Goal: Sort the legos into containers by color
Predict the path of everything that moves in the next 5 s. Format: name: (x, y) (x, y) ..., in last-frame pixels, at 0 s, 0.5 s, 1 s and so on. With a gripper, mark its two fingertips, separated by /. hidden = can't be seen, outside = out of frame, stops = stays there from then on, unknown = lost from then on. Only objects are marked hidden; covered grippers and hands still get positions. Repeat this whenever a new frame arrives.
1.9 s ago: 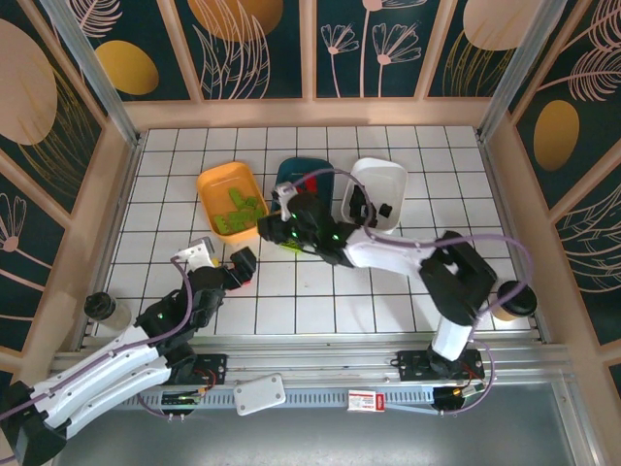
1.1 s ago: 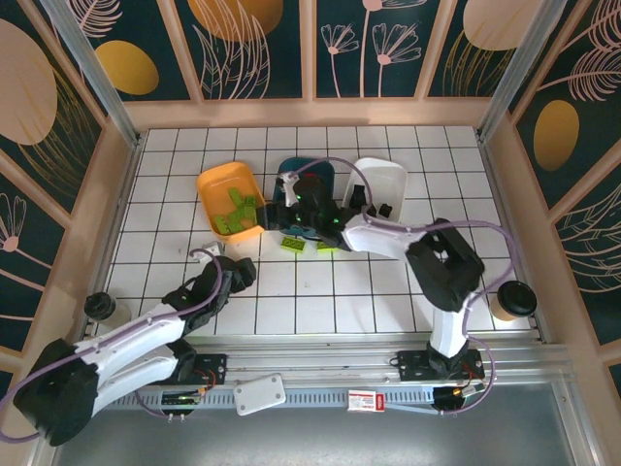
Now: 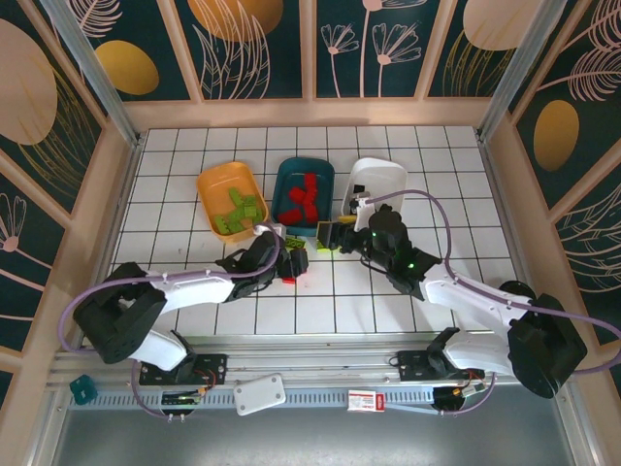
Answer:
long red lego brick: (289, 275) (298, 273) (307, 276) (309, 277) (310, 275) (310, 275) (310, 275) hidden hidden hidden hidden
small red lego brick: hidden hidden (284, 280) hidden hidden hidden hidden (302, 203) stops
robot's left gripper: (281, 258)/(303, 257) (270, 264)/(293, 263) (262, 264)/(288, 262) (264, 272)/(288, 272) (273, 273)/(283, 274) (289, 213)/(300, 213) (292, 195)/(316, 195) (297, 253)/(323, 260) (303, 272)/(315, 276) (301, 229)/(308, 230) (298, 184)/(319, 183)
robot's right gripper: (320, 224)/(339, 220) (321, 225)/(340, 221) (306, 263)/(325, 257) (312, 263)/(333, 258) (323, 256)/(344, 252) (332, 253)/(353, 251) (340, 251)/(362, 250) (347, 250)/(369, 250) (348, 248)/(370, 249) (349, 249)/(371, 249) (343, 260)/(366, 260)

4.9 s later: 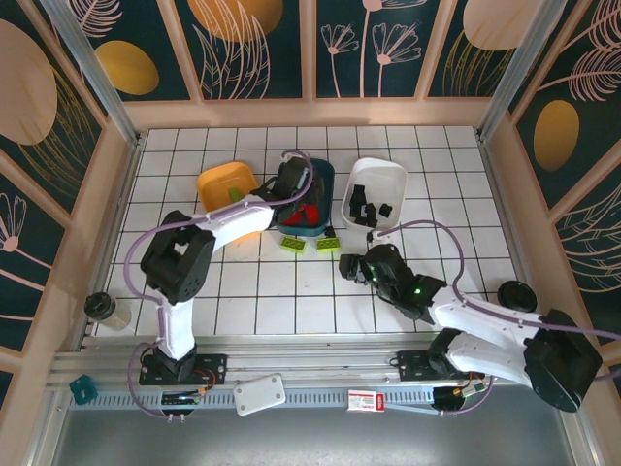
long green lego brick: (328, 244) hidden hidden (326, 250) (307, 241) (275, 226) (243, 211) (232, 206) (232, 206) (232, 206) hidden
robot's left gripper: (300, 184)/(315, 184) (283, 176)/(315, 174) (258, 224)/(287, 219) (251, 234)/(280, 228) (220, 246)/(248, 234) (210, 255)/(237, 241) (229, 254)/(258, 245) (272, 247)/(303, 251) (279, 243)/(305, 248) (286, 241)/(304, 245) (232, 209)/(251, 204)
robot's right gripper: (345, 257)/(368, 257) (325, 253)/(354, 251) (316, 246)/(344, 243) (322, 260)/(341, 256) (273, 225)/(289, 217) (223, 199)/(245, 190) (274, 208)/(299, 201) (325, 221)/(350, 218) (329, 217)/(354, 215) (330, 219)/(355, 216) (332, 228)/(357, 227)

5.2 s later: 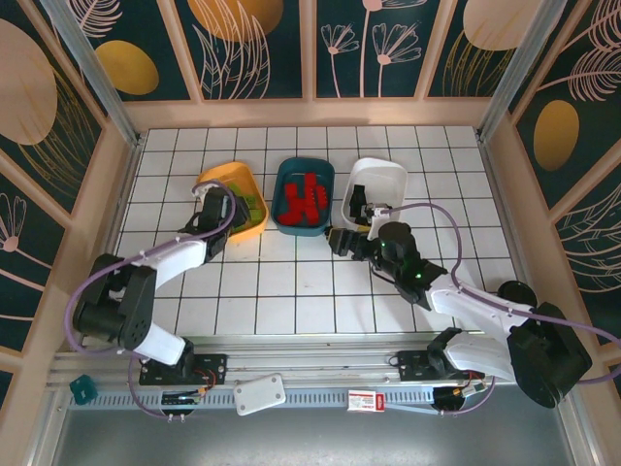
small black lego brick: (330, 232) (330, 232) hidden hidden hidden hidden (378, 202) stops
robot's left gripper: (220, 211)/(237, 204) (219, 192)/(247, 178) (227, 232)/(253, 221) (226, 238)/(251, 227) (225, 239)/(250, 228) (219, 241)/(245, 229) (186, 217)/(216, 202) (156, 228)/(189, 214) (165, 211)/(200, 205) (161, 217)/(196, 209) (158, 217)/(192, 207)
robot's right gripper: (333, 231)/(358, 230) (329, 248)/(355, 246) (318, 238)/(338, 236) (325, 236)/(332, 234) (346, 218)/(353, 217) (368, 186)/(394, 190) (381, 197)/(413, 203) (389, 202)/(422, 211) (396, 204)/(429, 214) (402, 203)/(435, 215) (431, 215)/(464, 227)

